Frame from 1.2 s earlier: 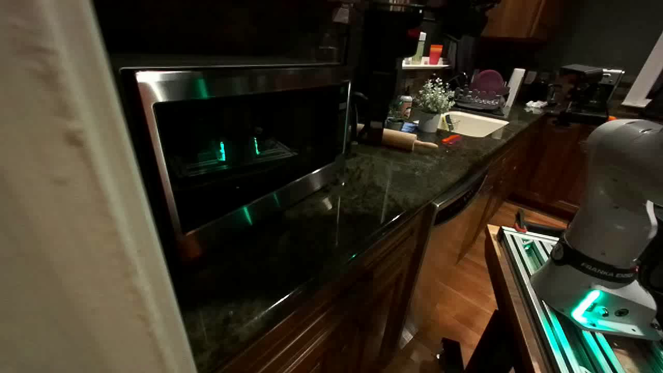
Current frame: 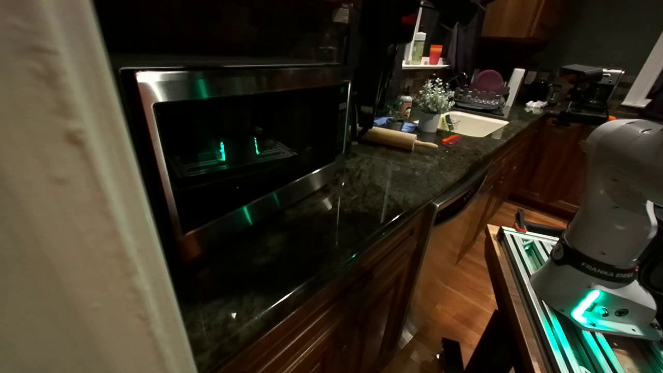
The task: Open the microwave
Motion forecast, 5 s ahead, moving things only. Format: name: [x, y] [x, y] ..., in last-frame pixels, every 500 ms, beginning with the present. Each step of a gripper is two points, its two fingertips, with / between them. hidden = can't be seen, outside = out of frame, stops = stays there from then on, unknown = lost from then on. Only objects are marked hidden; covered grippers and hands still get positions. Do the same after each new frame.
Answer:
microwave door: [252, 151] [252, 151] [252, 151] [252, 151] [252, 151] [252, 151] [253, 152] [258, 154] [264, 156] [275, 161] [285, 166]
black robot gripper: [362, 127]/[368, 126] [350, 100]/[357, 99] [339, 74]/[345, 74] [324, 64]/[330, 64] [314, 56]/[319, 57] [312, 58]/[317, 59] [312, 66]/[317, 66] [326, 69]/[331, 69] [339, 74]/[345, 74] [350, 82]/[356, 82] [360, 91]/[367, 91]

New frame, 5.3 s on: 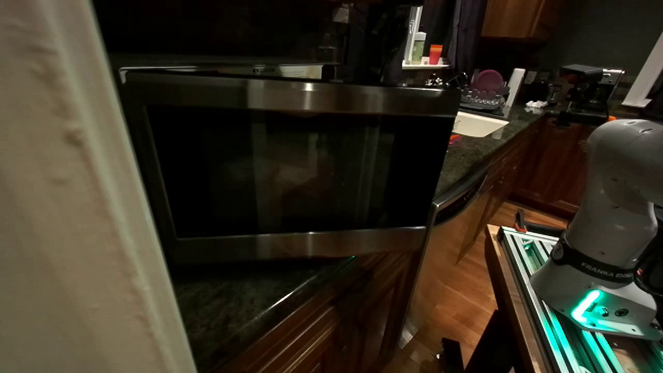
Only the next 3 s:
microwave door: [290, 169] [296, 173] [304, 179] [314, 188] stops
black robot gripper: [366, 95]/[373, 95] [368, 99]/[376, 99] [379, 104]/[386, 104] [394, 110]/[401, 110] [392, 108]/[399, 108] [377, 103]/[384, 103] [372, 100]/[379, 100]

